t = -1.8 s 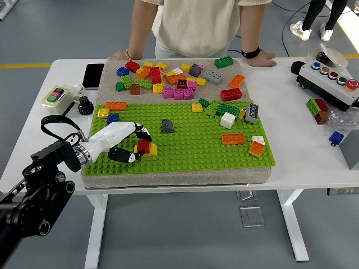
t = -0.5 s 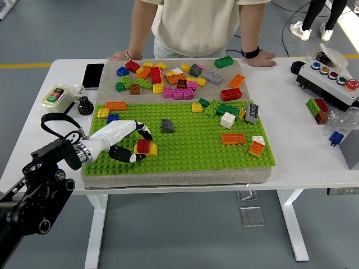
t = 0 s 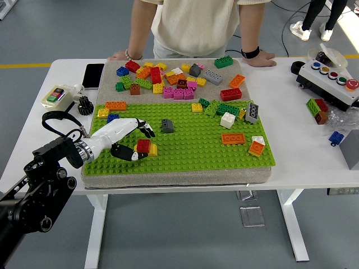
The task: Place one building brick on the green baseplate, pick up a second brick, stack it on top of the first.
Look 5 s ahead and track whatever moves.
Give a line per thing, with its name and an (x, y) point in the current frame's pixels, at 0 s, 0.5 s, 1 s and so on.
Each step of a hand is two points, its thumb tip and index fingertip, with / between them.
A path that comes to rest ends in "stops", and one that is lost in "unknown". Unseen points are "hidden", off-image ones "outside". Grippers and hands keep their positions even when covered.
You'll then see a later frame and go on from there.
robot hand: (148, 155)/(150, 137) (150, 155)/(151, 136) (152, 152)/(152, 133) (152, 151)/(152, 133) (152, 151)/(152, 132) (149, 154)/(149, 132) (147, 160)/(145, 139) (147, 161)/(144, 142) (148, 162)/(145, 144) stops

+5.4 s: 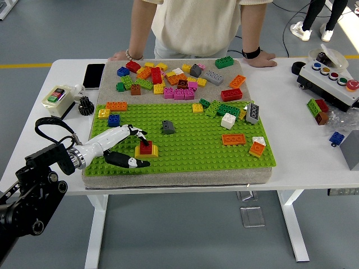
dark gray sloped brick: (168, 127) (168, 127) (168, 127) (168, 127) (149, 123) (140, 128) stops
robot hand: (150, 164)/(148, 145) (152, 156)/(149, 137) (155, 152)/(152, 133) (147, 134)/(144, 104) (137, 122)/(134, 95) (128, 106)/(130, 100) (132, 115)/(133, 102) (141, 129)/(141, 104) (144, 135)/(148, 112) (141, 134)/(147, 114) (138, 128)/(139, 108)
human hand on the left: (108, 59)/(112, 59) (109, 56)/(111, 60) (163, 87)/(153, 94) (173, 122)/(156, 125) (158, 123)/(141, 123) (149, 129)/(134, 129) (134, 76)/(119, 78) (114, 51)/(108, 52) (114, 57)/(119, 59) stops

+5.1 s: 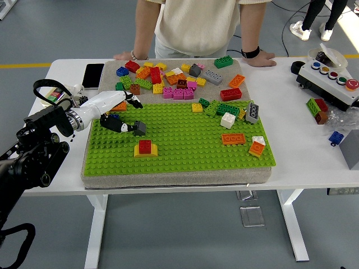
robot hand: (137, 127)/(138, 108) (136, 132)/(138, 113) (138, 135)/(139, 117) (141, 136)/(140, 119) (141, 135)/(142, 120) (141, 134)/(143, 120) (140, 131)/(143, 121) (140, 132)/(142, 123) (139, 134)/(142, 124) (140, 133)/(142, 119) (138, 138)/(142, 114)
human hand on the left: (114, 57)/(119, 59) (114, 57)/(119, 59) (114, 57)/(119, 59) (114, 57)/(119, 59) (114, 57)/(119, 59) (114, 57)/(119, 59) (114, 57)/(119, 59) (114, 57)/(119, 59) (114, 56)/(117, 58) (120, 56)/(111, 60) (169, 105)/(154, 118)

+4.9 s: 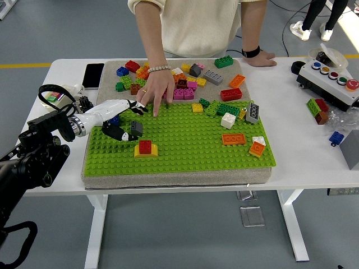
robot hand: (138, 138)/(142, 114) (137, 138)/(141, 113) (136, 138)/(139, 113) (136, 138)/(138, 118) (136, 139)/(138, 122) stops
human hand on the left: (169, 103)/(155, 115) (164, 118)/(146, 132) (166, 118)/(149, 132) (145, 68)/(135, 73) (112, 53)/(114, 58) (105, 58)/(111, 59) stops

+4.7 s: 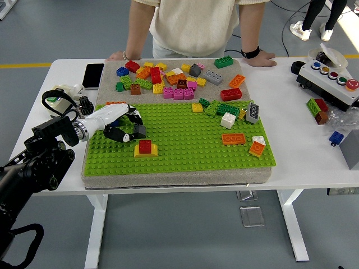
dark gray sloped brick: (140, 131) (140, 131) (139, 128) (138, 124) (137, 120) (136, 117) (137, 117) (138, 118) (140, 123) (141, 131) (143, 137)
robot hand: (138, 134)/(138, 123) (138, 133)/(138, 123) (137, 131)/(136, 120) (136, 127)/(135, 117) (135, 123)/(134, 113) (134, 120)/(133, 110) (134, 120)/(133, 109) (136, 121)/(135, 110) (137, 127)/(136, 116) (138, 135)/(138, 123) (140, 141)/(140, 130)

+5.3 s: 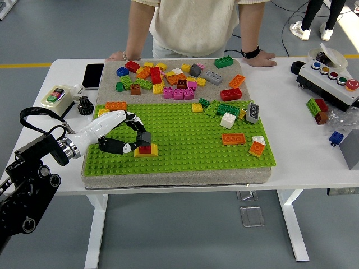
robot's left hand: (140, 136) (142, 138) (142, 138) (141, 140) stops

